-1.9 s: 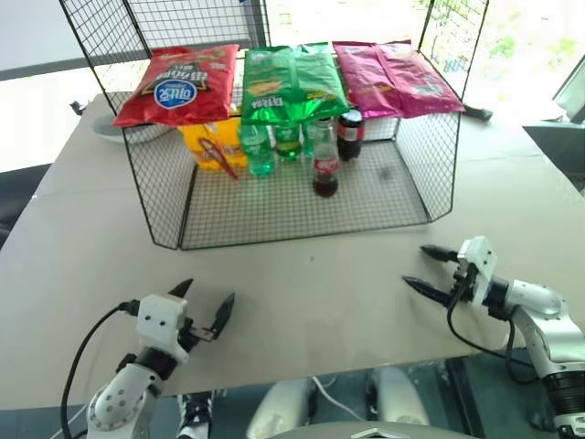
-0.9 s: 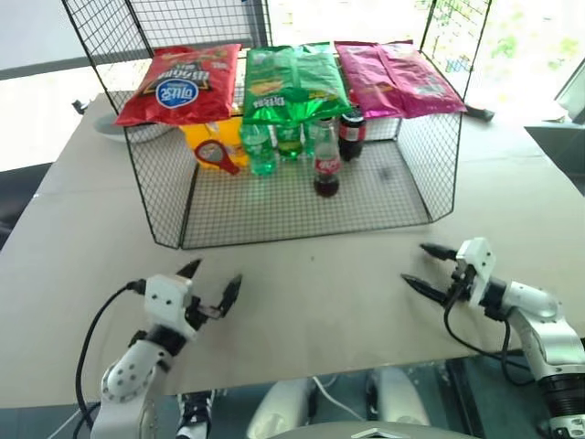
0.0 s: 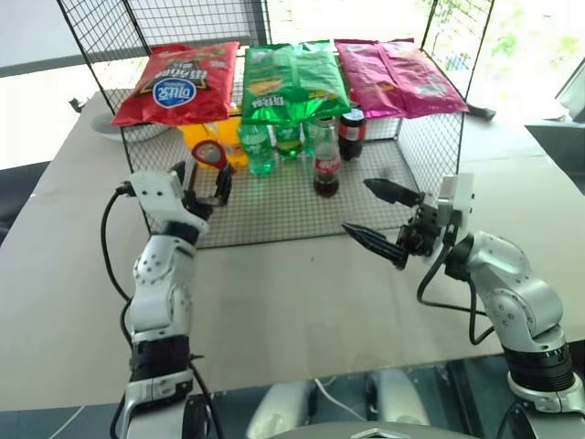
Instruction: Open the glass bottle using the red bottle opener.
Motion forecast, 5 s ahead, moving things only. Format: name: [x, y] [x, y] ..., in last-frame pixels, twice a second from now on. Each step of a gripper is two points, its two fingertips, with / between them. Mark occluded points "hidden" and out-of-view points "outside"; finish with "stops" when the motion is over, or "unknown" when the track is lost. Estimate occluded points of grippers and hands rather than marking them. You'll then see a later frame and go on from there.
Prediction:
red bottle opener: [211, 155] [209, 154] [225, 151] [263, 174] [310, 197] [310, 204] [311, 207] [310, 210] [304, 210] stops
left gripper: [184, 161]/[228, 164] [201, 149]/[207, 149] [217, 148]/[224, 146] [257, 170]/[261, 169] [304, 186]/[308, 189] [304, 194]/[309, 193] [307, 194]/[312, 193] [313, 198]/[318, 198] [328, 210]/[335, 215] [320, 201]/[327, 202] [314, 191]/[321, 190]
right gripper: [363, 181]/[342, 224] [363, 181]/[341, 224] [362, 180]/[339, 223] [358, 187]/[334, 226] [336, 215]/[317, 237] [333, 228]/[327, 235] [326, 237]/[320, 244] [318, 247]/[312, 252] [307, 245]/[303, 252] [312, 247]/[307, 253] [316, 248]/[311, 253]

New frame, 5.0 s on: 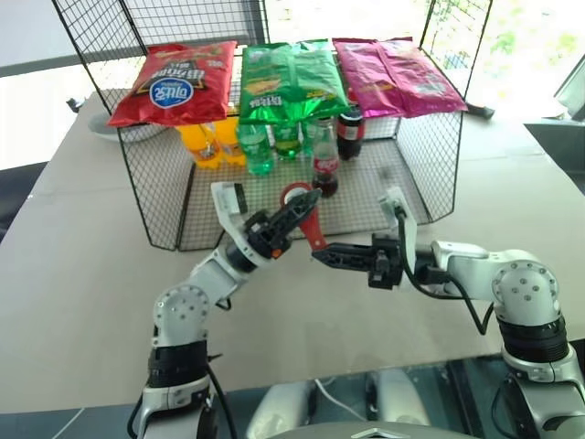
red bottle opener: [303, 212] [303, 209] [303, 209] [303, 208] [310, 206] [342, 188] [375, 170] [383, 166] [381, 166] [401, 147] [421, 127]
glass cola bottle: [325, 160] [325, 160] [325, 160] [325, 160] [325, 160] [325, 160] [325, 160] [325, 160] [324, 165] [320, 187] [315, 210]
red bottle cap: [324, 117] [324, 117] [324, 117] [324, 117] [324, 117] [324, 117] [324, 117] [324, 117] [322, 122] [316, 147] [310, 172]
pink snack bag: [396, 80] [396, 80] [396, 80] [396, 80] [396, 80] [396, 80] [396, 80] [396, 80] [395, 79] [392, 73] [389, 68]
left gripper: [314, 191]/[321, 190] [311, 185]/[319, 183] [312, 184]/[320, 182] [313, 183]/[321, 182] [308, 183]/[317, 183] [298, 172]/[318, 177] [289, 161]/[319, 171] [298, 149]/[332, 163] [313, 148]/[348, 161] [308, 172]/[344, 187] [304, 196]/[340, 213]
right gripper: [316, 248]/[311, 253] [317, 246]/[312, 252] [320, 237]/[304, 252] [314, 243]/[308, 249] [320, 239]/[314, 245] [351, 218]/[344, 223] [383, 197]/[374, 200] [391, 191]/[381, 194] [390, 190]/[380, 193] [407, 173]/[397, 176] [425, 156]/[414, 159]

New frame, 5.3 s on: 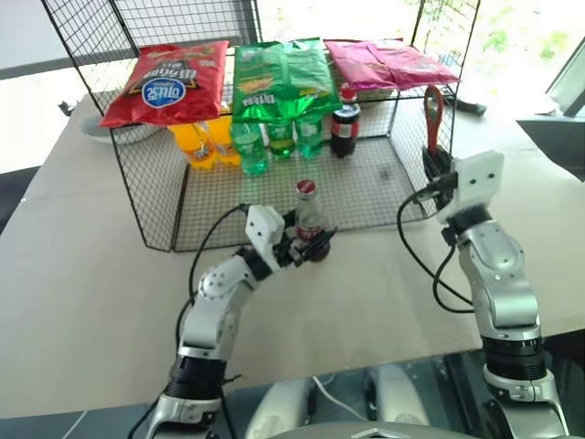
red bottle opener: [433, 115] [419, 143] [409, 168] [391, 174] [368, 179] [335, 191] [332, 191] [328, 191] [331, 189] [335, 169] [339, 149]
red bottle cap: [306, 187] [310, 189] [310, 187] [312, 188] [315, 191] [319, 190] [319, 191] [317, 191] [318, 189] hidden hidden
left gripper: [302, 210]/[337, 229] [301, 198]/[340, 224] [302, 187]/[344, 213] [305, 186]/[346, 211] [308, 190]/[343, 207] [313, 189]/[347, 204] [312, 189]/[346, 203] stops
right gripper: [435, 145]/[424, 148] [423, 168]/[413, 172] [417, 190]/[408, 194] [403, 192]/[395, 196] [384, 193]/[377, 198] [355, 195]/[350, 201] [353, 190]/[348, 197] [352, 186]/[348, 193] [354, 181]/[352, 190] [362, 155]/[361, 165] [370, 130]/[369, 141]

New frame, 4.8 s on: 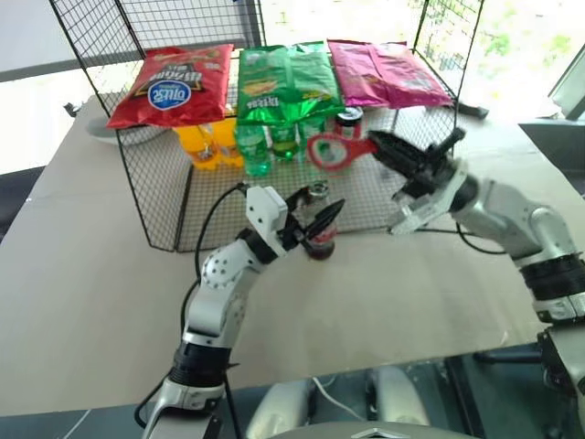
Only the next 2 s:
red bottle opener: [337, 150] [342, 147] [346, 142] [373, 159] [362, 209]
left gripper: [310, 187]/[345, 199] [311, 187]/[345, 199] [308, 191]/[353, 219] [306, 206]/[344, 235] [298, 223]/[329, 252]
right gripper: [368, 131]/[367, 142] [373, 128]/[372, 139] [378, 125]/[376, 136] [388, 169]/[382, 177] [371, 230]/[363, 234]

